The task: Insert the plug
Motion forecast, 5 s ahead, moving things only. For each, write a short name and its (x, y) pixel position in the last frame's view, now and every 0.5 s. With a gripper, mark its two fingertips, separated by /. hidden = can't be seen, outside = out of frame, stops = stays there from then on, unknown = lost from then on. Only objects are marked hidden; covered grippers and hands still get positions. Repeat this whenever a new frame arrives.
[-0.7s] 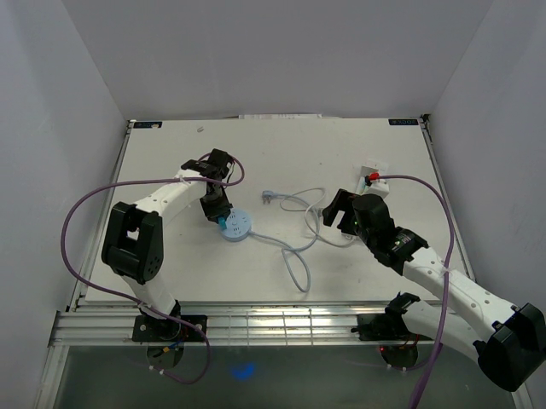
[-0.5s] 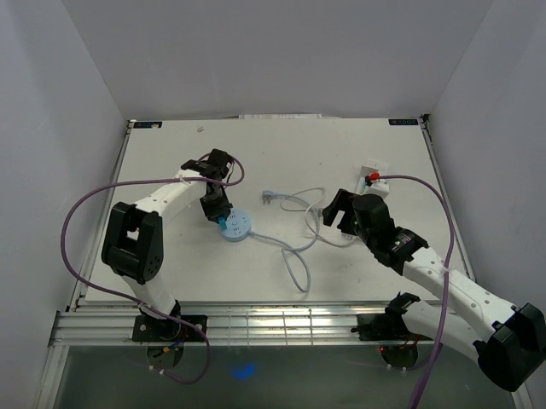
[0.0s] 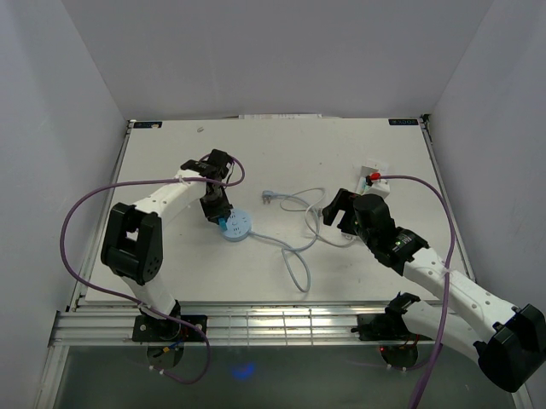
robot's left gripper: (219, 222)/(224, 220) (219, 224)/(224, 222) (219, 223)/(224, 222) (220, 224)/(225, 223) (220, 224)/(225, 223) (221, 224)/(226, 222) (222, 225)/(227, 223) (222, 225)/(227, 224) (222, 225)/(227, 223) (217, 223)/(234, 218) (210, 209)/(235, 202)

